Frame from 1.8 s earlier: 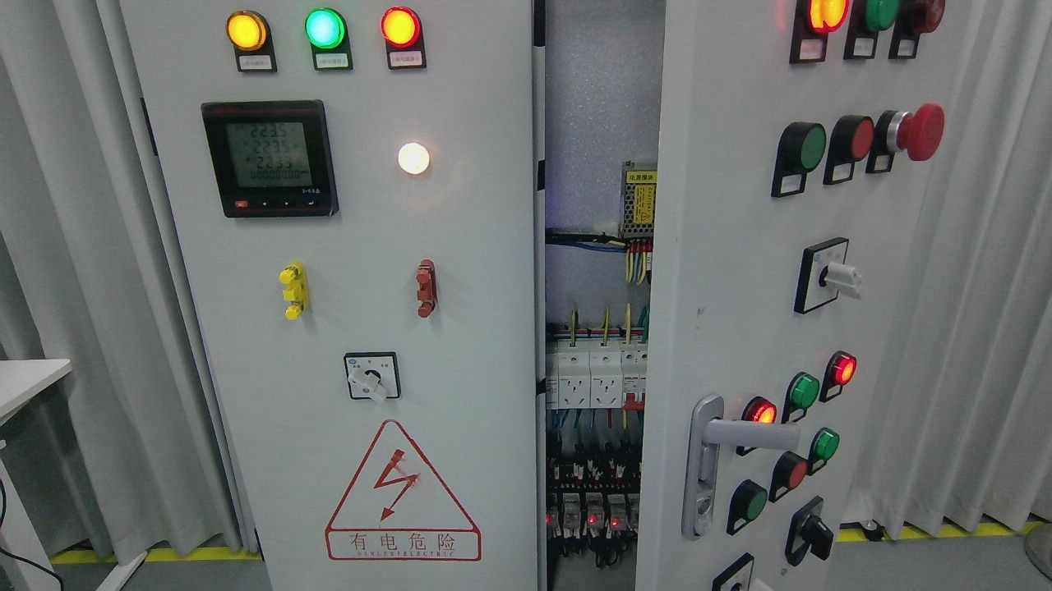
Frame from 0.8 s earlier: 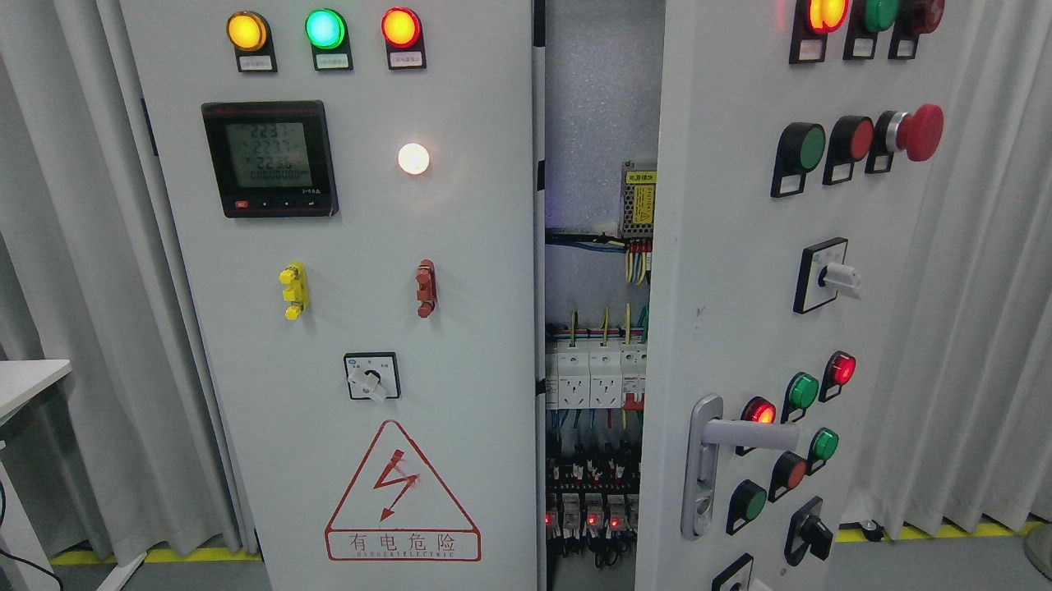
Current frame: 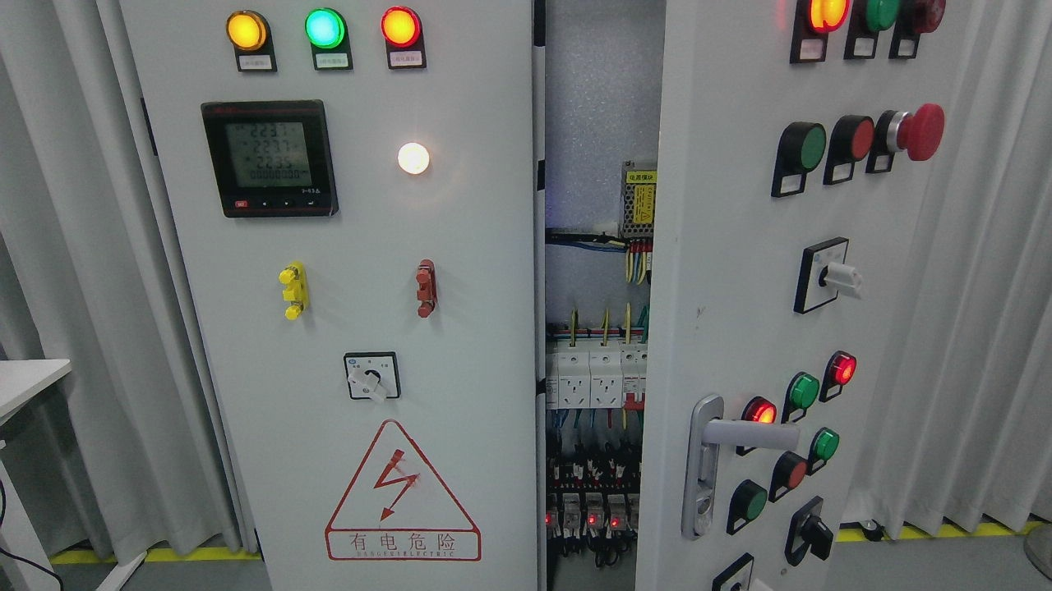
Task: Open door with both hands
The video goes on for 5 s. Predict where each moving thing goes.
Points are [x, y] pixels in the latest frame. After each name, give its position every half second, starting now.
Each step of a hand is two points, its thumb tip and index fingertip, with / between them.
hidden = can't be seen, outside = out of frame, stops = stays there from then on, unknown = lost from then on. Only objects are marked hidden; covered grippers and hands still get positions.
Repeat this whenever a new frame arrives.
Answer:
left robot hand: outside outside outside outside [291, 346]/[418, 376] [326, 248]/[469, 281] [384, 221]/[522, 258] [447, 213]/[575, 255] [510, 204]/[628, 252] [542, 196]/[652, 248] [571, 188]/[673, 242]

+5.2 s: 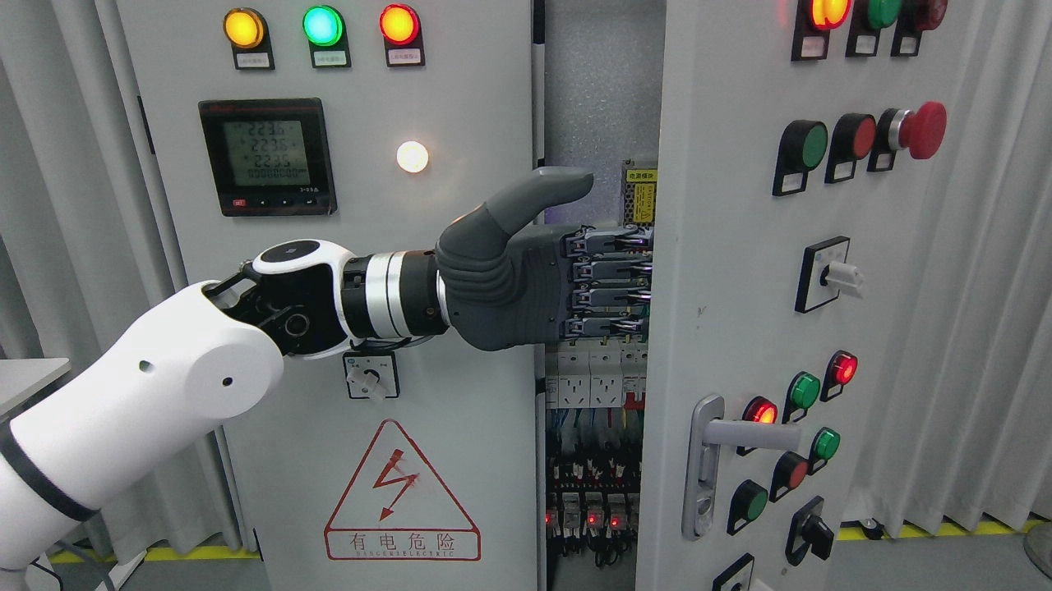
grey cabinet door with handle and buttons: [778, 276] [792, 276] [825, 277] [882, 282] [935, 294] [961, 314] [967, 324] stops
left robot hand: [590, 182]/[690, 236] [628, 149]/[731, 212] [682, 135]/[773, 200] [770, 117]/[871, 192] [874, 124]/[984, 206] [978, 139]/[1050, 228] [1050, 152]/[1050, 254] [1050, 187]/[1050, 290] [1050, 203]/[1050, 303] [1050, 181]/[1050, 274] [1050, 148]/[1050, 233]

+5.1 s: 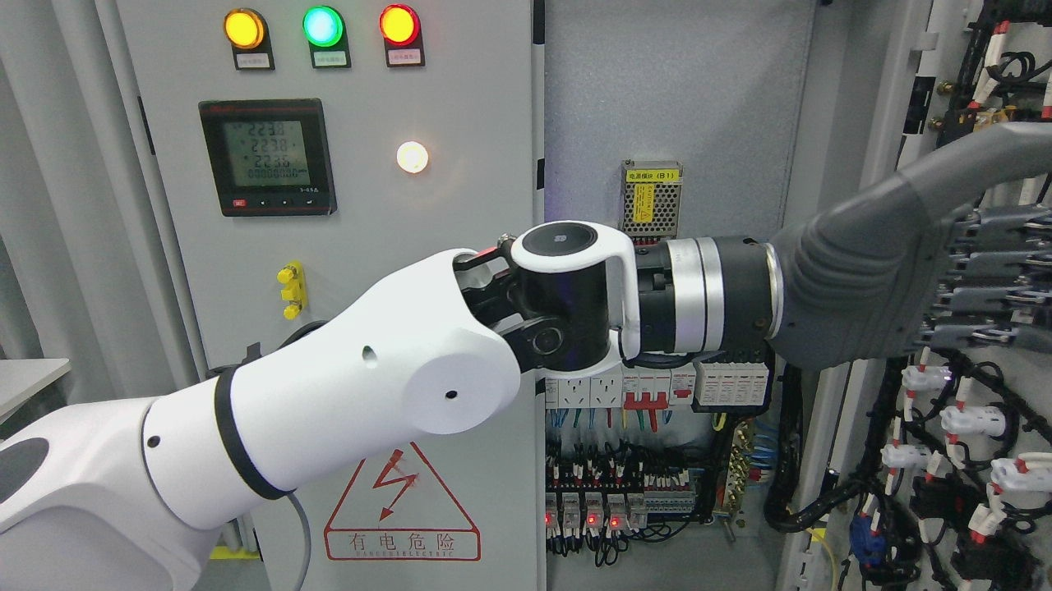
left robot hand: [1050, 141]/[1050, 225] [837, 264]/[929, 305] outside outside outside outside outside outside outside outside outside
right robot hand: outside outside outside outside outside outside outside [705, 564]/[673, 497] [682, 432]/[648, 369] [672, 347]/[623, 298] [648, 293]/[597, 258]

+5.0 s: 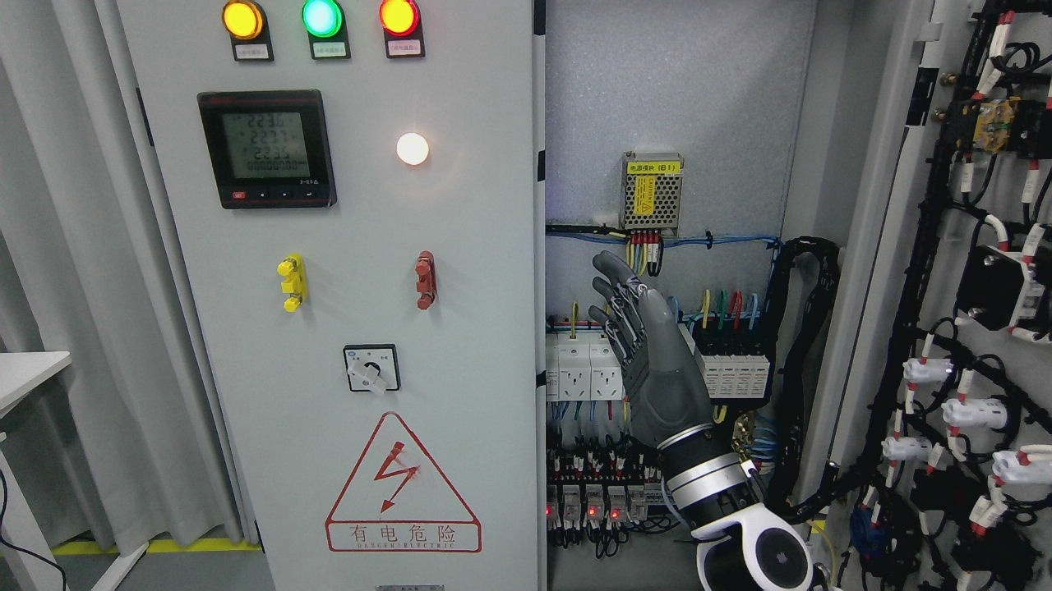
right robot hand: [648, 292]/[597, 258] [621, 280]/[577, 253] [594, 281]/[553, 259] [589, 259]/[539, 241] [583, 245]/[530, 228] [573, 244]/[517, 226] [579, 238]/[514, 222] [588, 230]/[513, 218] stops

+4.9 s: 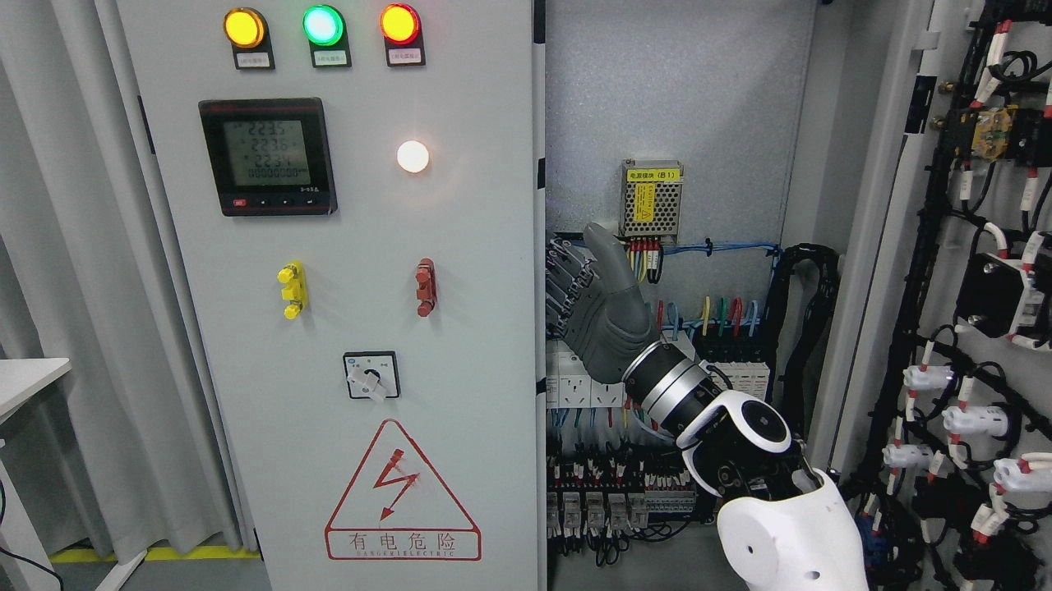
grey cabinet door with meter and warning sign: [362, 281] [362, 281] [362, 281] [362, 281] [358, 281] [357, 281] [328, 283] [233, 280] [126, 284] [112, 294] [112, 294]
right robot hand: [592, 227]/[508, 217] [597, 224]/[508, 215] [601, 225]/[509, 215] [605, 225]/[510, 215] [607, 227]/[510, 215] [608, 225]/[511, 215] [603, 225]/[508, 213] [603, 226]/[511, 205] [566, 254]/[475, 228] [512, 305]/[416, 279] [456, 356]/[352, 331]

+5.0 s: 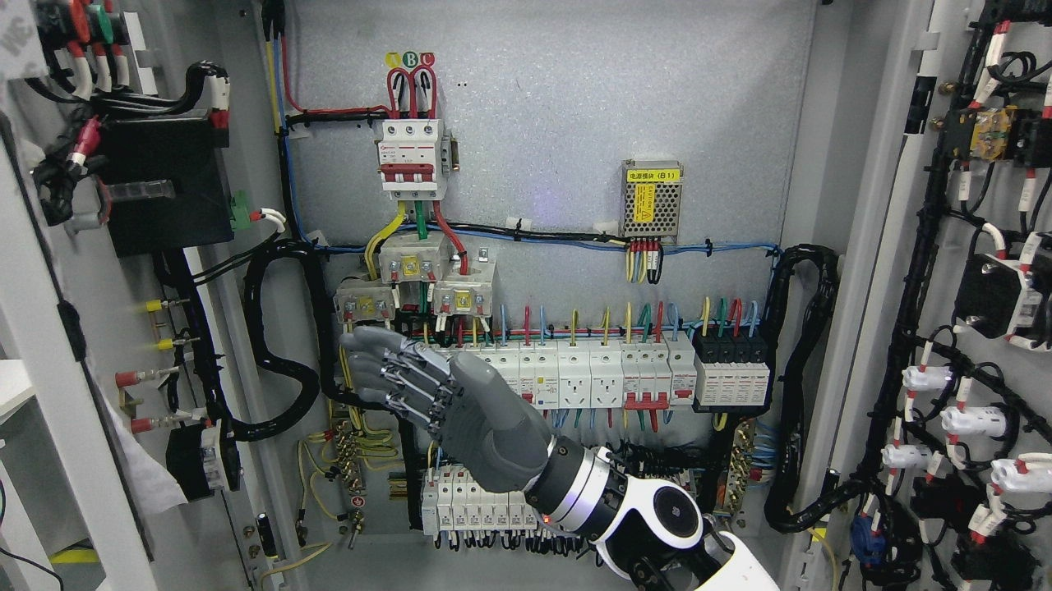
grey cabinet door with meter and warning sign: [112, 294] [112, 294] [110, 297] [107, 304] [103, 312] [100, 317] [97, 320] [94, 322] stops
right robot hand: [455, 356]/[352, 332] [405, 417]/[286, 398] [356, 461]/[229, 451] [313, 494]/[175, 492] [269, 527]/[122, 533] [228, 551]/[85, 559] [187, 569]/[60, 575] [159, 574]/[42, 582] [140, 570]/[29, 583] [120, 566]/[17, 584] [107, 571]/[10, 589]

